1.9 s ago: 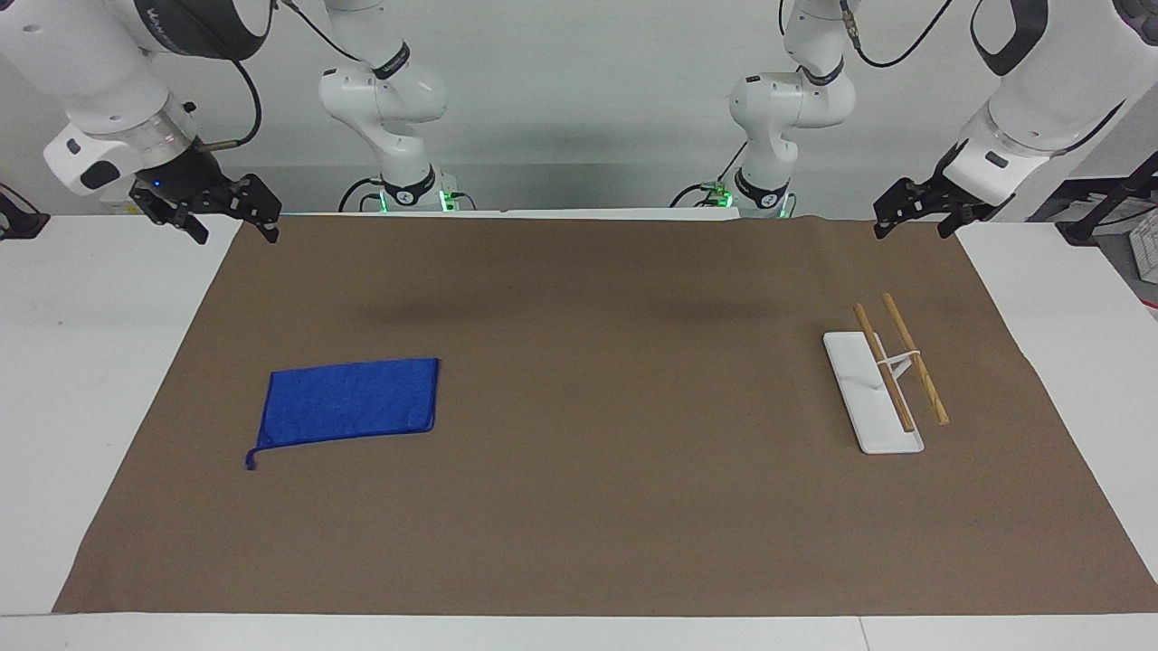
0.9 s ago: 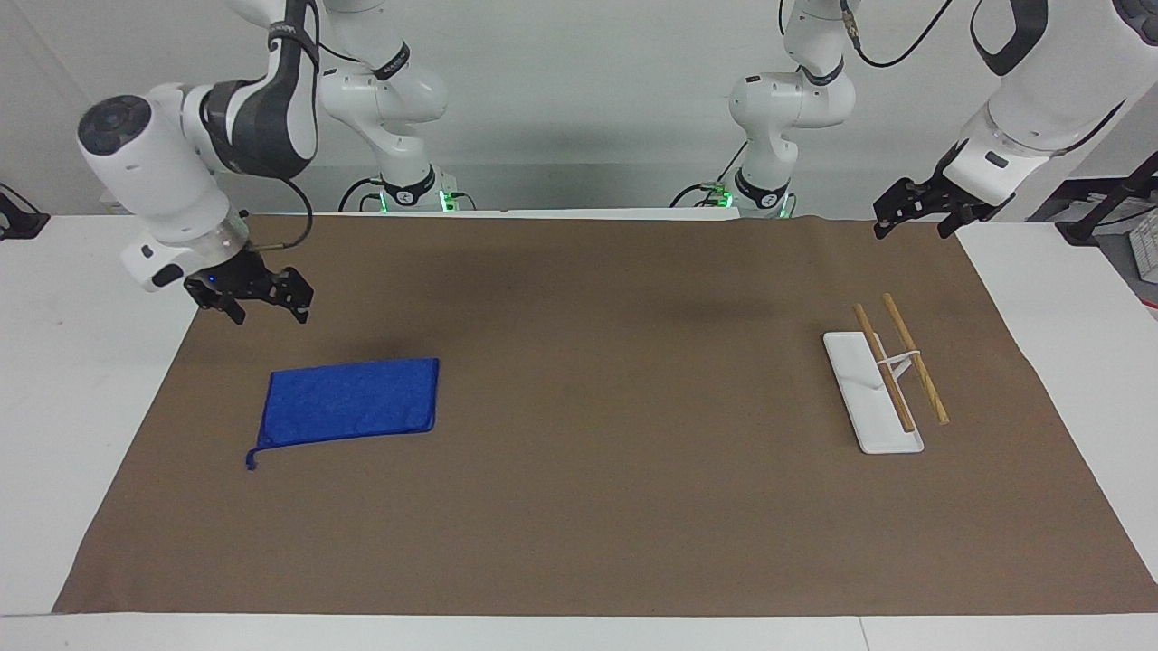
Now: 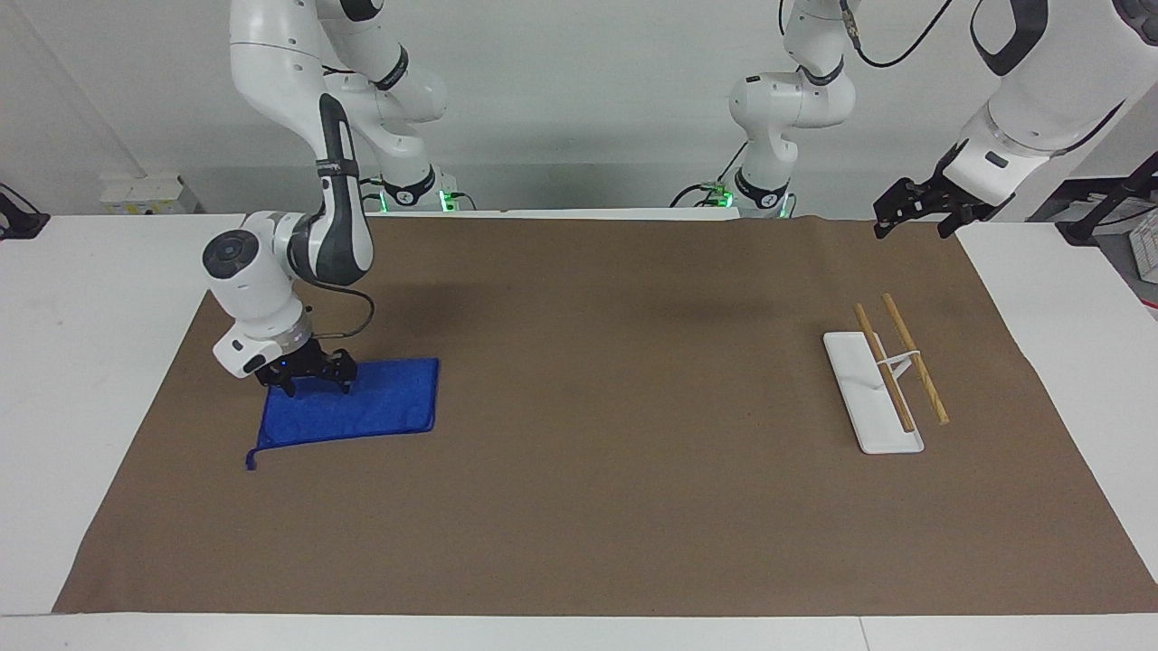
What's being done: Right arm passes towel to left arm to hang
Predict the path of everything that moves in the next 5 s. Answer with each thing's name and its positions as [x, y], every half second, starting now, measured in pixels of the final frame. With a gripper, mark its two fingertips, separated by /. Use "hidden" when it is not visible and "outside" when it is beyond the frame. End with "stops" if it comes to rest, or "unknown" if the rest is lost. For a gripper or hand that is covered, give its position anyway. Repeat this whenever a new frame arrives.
blue towel: [349, 400] [349, 400] [350, 398] [371, 397] [448, 370] [592, 340] [684, 306] [743, 282] [742, 278] [746, 280] [780, 310]
robot's left gripper: [882, 233]/[941, 231] [882, 233]/[941, 231] [882, 233]/[941, 231] [882, 233]/[941, 231] [888, 234]/[947, 231] [863, 281]/[885, 252] [804, 297]/[799, 255] [787, 296]/[773, 256] [780, 293]/[771, 272] [779, 287]/[778, 286] [789, 294]/[788, 293]
robot's right gripper: [295, 392]/[345, 389] [308, 396]/[350, 393] [327, 398]/[335, 397] [350, 388]/[353, 388] [459, 344]/[461, 344] [593, 320]/[594, 321] [697, 275]/[698, 276] [737, 261]/[738, 262] stops

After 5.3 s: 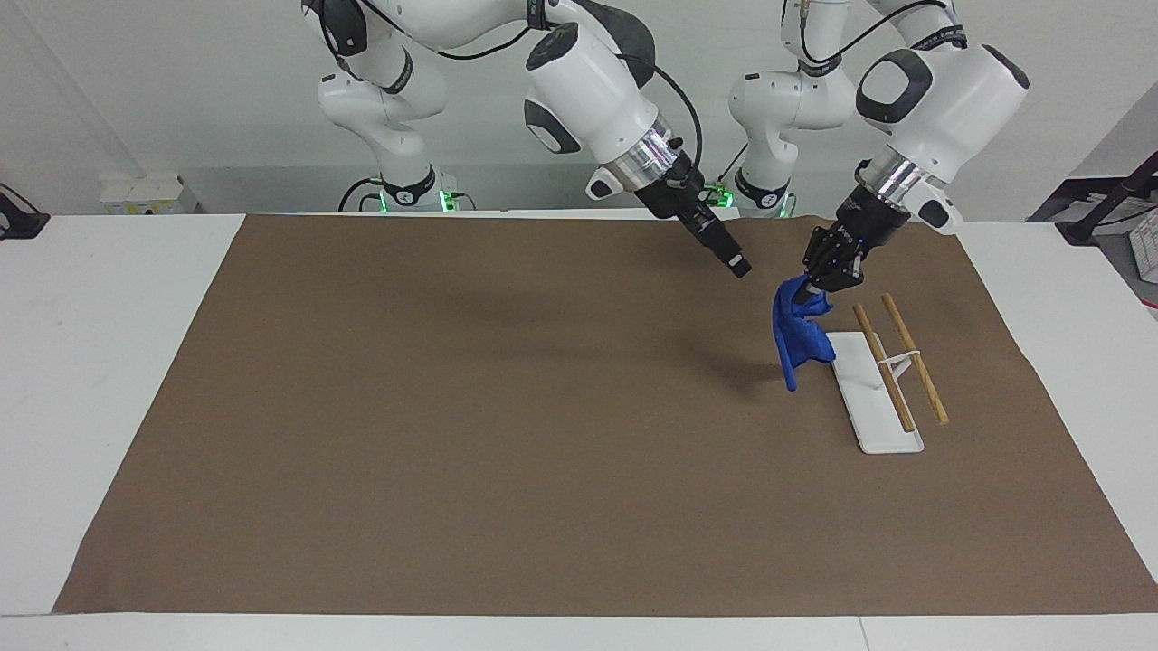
blue towel: [800, 327] [759, 320] [822, 327] [844, 342] [877, 356] [898, 365] [912, 366] [921, 365] [915, 366] [904, 366] [904, 365]
robot's left gripper: [799, 302]/[798, 301] [813, 301]/[813, 301] [852, 298]/[852, 298] [872, 318]/[873, 318] [912, 337]/[913, 337] [940, 345]/[941, 345] [973, 344]/[974, 345] [990, 345]/[992, 345] [988, 339]/[992, 341] [966, 328]/[972, 330] [979, 325]/[980, 326]
robot's right gripper: [722, 248]/[745, 271] [674, 283]/[720, 291] [489, 314]/[548, 316] [319, 280]/[381, 282] [257, 275]/[319, 277] [263, 298]/[323, 301] [261, 290]/[321, 293] stops

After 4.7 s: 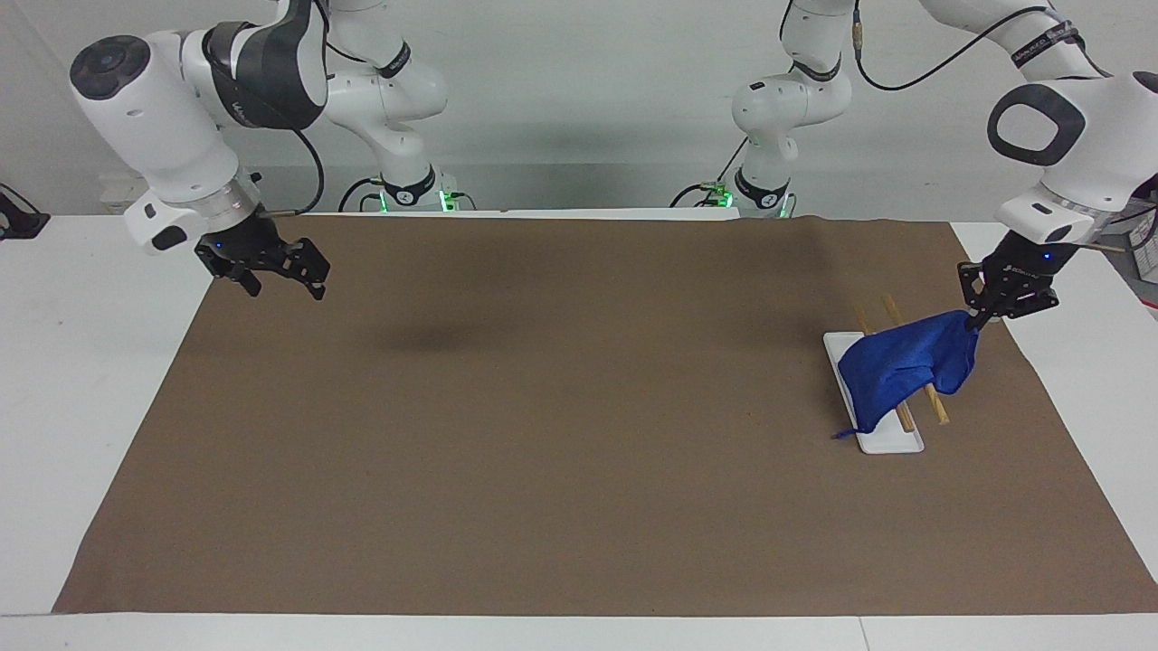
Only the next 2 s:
robot's left gripper: [971, 327]/[976, 329] [987, 320]/[998, 323] [990, 290]/[1052, 302] [965, 273]/[1023, 273] [895, 242]/[952, 238]

